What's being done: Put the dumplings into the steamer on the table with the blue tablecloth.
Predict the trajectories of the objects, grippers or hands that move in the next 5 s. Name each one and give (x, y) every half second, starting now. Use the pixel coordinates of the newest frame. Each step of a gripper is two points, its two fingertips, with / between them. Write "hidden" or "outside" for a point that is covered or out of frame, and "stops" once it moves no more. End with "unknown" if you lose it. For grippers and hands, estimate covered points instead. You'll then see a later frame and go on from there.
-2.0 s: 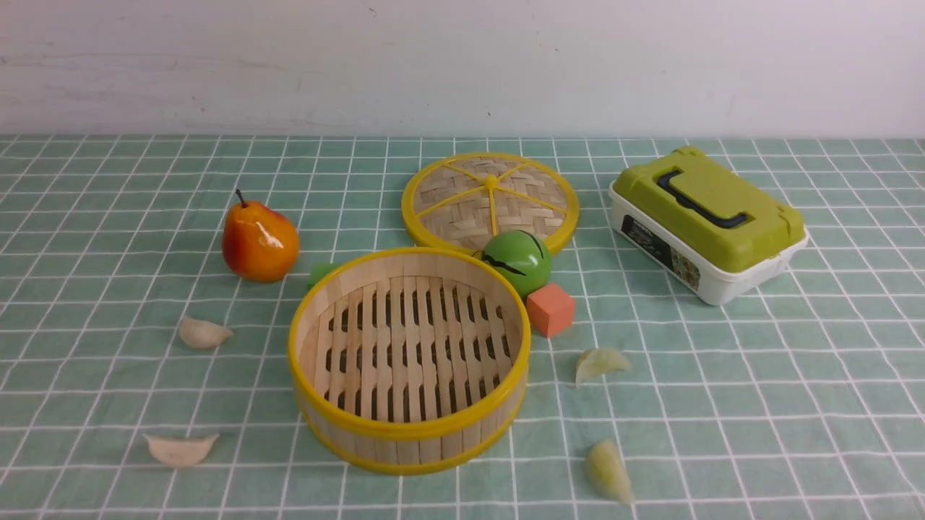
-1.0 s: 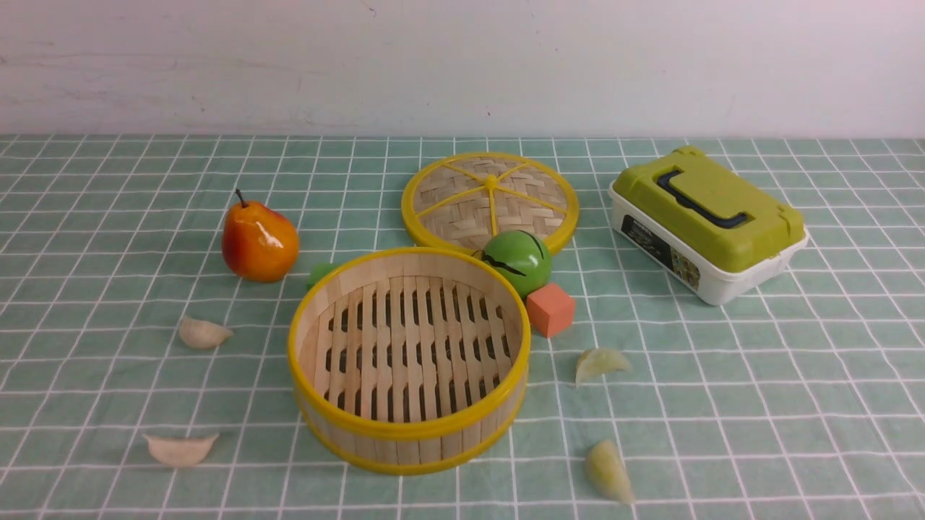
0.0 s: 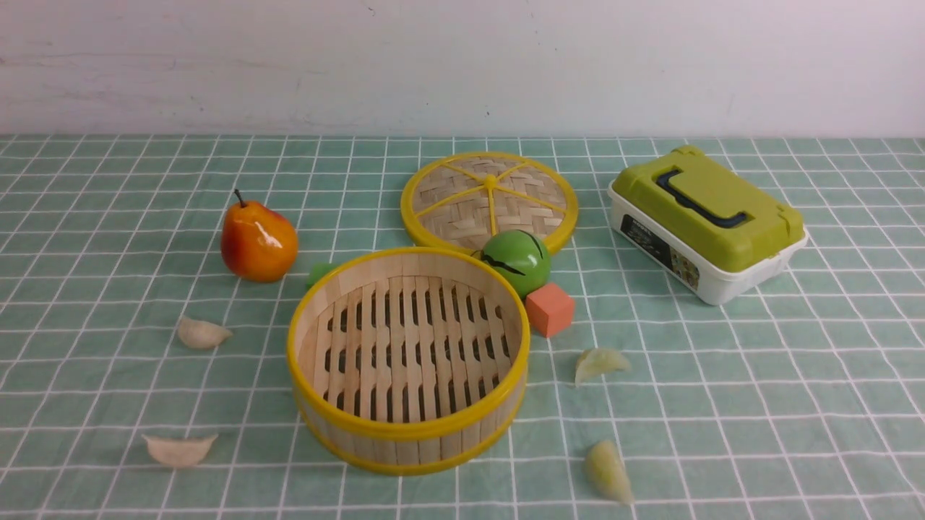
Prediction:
white dumpling: (204, 334) (204, 334) (204, 334) (203, 334) (198, 336) (340, 289) (385, 317) stops
white dumpling: (181, 451) (181, 451) (181, 451) (181, 451) (181, 451) (181, 451) (181, 451) (181, 451) (178, 452) (169, 469) (317, 358)
robot's left gripper: outside outside (135, 295)/(152, 287) (168, 316)/(215, 296) (187, 342)/(207, 333) (332, 244)/(354, 242) (371, 323)/(401, 327) (230, 321)/(286, 341) (164, 412)/(201, 442) (183, 452)/(204, 464) (263, 349)/(288, 351)
robot's right gripper: outside outside (838, 446)/(840, 445) (813, 458)/(815, 457) (812, 458)/(814, 457) (811, 458)/(814, 457) (810, 459)/(814, 457) (802, 460)/(807, 458) (796, 461)/(802, 459) stops

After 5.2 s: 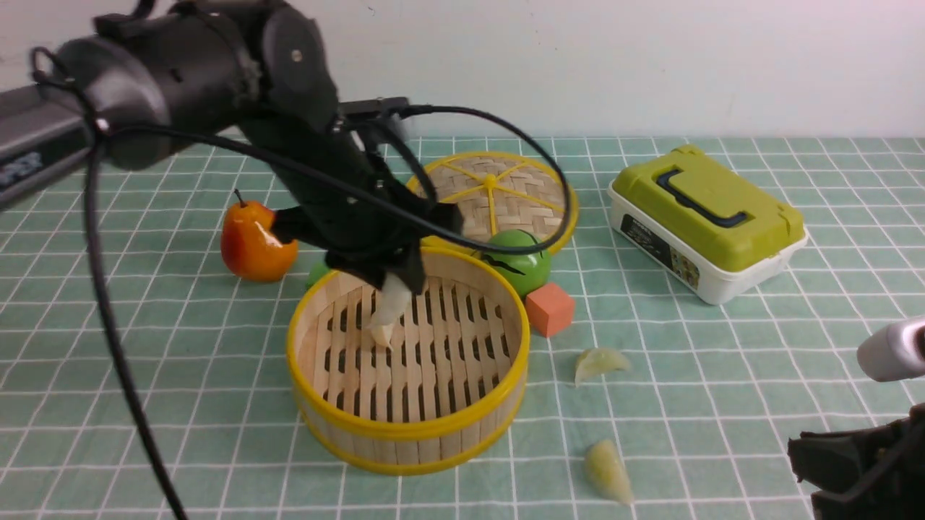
white dumpling: (392, 300) (439, 322) (444, 305) (448, 303) (452, 305) (454, 306) (454, 306) (454, 306) hidden hidden hidden
pale green dumpling: (608, 471) (608, 471) (608, 471) (608, 471) (608, 471) (610, 473) (614, 477) (602, 426) (506, 404) (411, 381) (392, 377)
robot's left gripper: (395, 288)/(419, 288) (451, 312)/(470, 312) (442, 297)/(476, 297) (427, 238)/(462, 240) (423, 270)/(423, 270) (274, 206)/(274, 206) (127, 472)/(127, 472) (113, 464)/(113, 464) (120, 455)/(120, 455) stops
robot's right gripper: (793, 455)/(803, 452) (794, 459)/(805, 455) (794, 459)/(807, 454) (794, 459)/(808, 454) (790, 451)/(804, 446) (734, 473)/(762, 463) (591, 456)/(630, 437) (568, 406)/(593, 396) (374, 353)/(400, 343) (366, 360)/(404, 345) (459, 262)/(462, 261)

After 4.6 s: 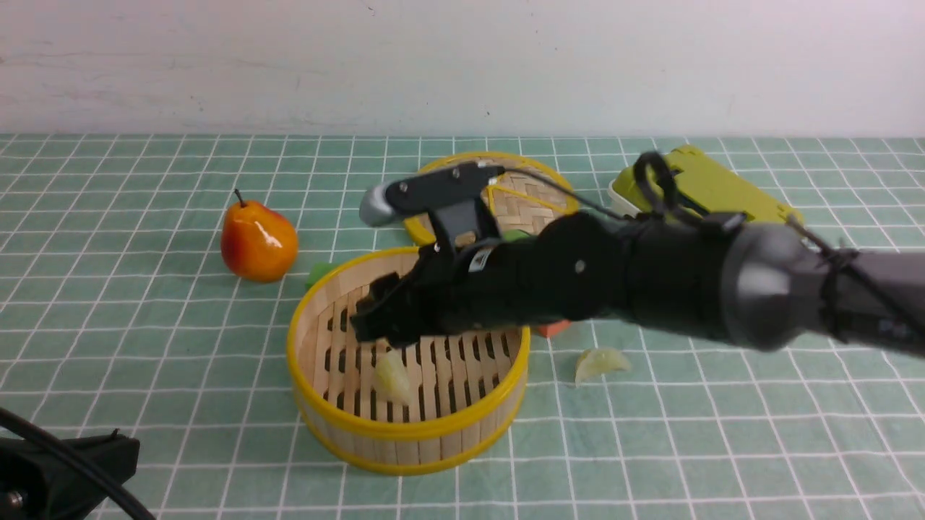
pale green dumpling: (601, 364) (601, 364) (601, 364) (602, 363) (603, 359) (605, 355) (554, 273) (474, 338) (460, 363) stops
robot's left gripper: (121, 456)/(121, 456) (121, 457)/(122, 457) (120, 459)/(122, 460) (118, 461)/(122, 463) (117, 461)/(123, 464) (116, 461)/(124, 464) (115, 460)/(126, 464) (120, 462)/(131, 467) stops
robot's right gripper: (363, 321)/(405, 305) (460, 265)/(460, 265) (482, 302)/(482, 302) (547, 245)/(548, 244) (614, 346)/(629, 310) (610, 384)/(614, 370) (606, 274)/(619, 262) (461, 367)/(476, 358) (463, 367)/(497, 342) (642, 42)/(647, 39) (859, 220)/(859, 220)

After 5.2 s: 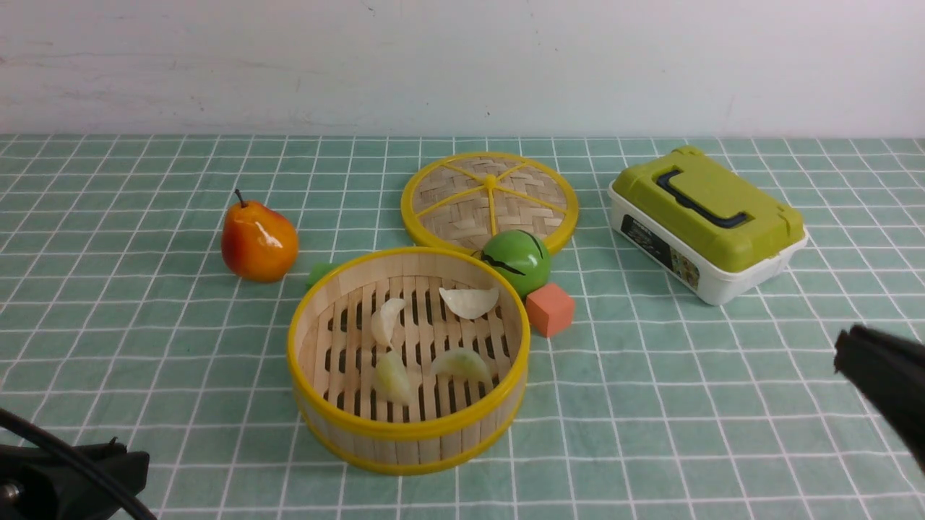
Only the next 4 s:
robot's left gripper: (117, 464)/(135, 472) (115, 468)/(135, 476) (113, 472)/(135, 482) (112, 472)/(135, 482) (102, 499)/(128, 511) outside outside stops
robot's right gripper: (843, 334)/(844, 333) (848, 511)/(850, 510) outside outside outside stops

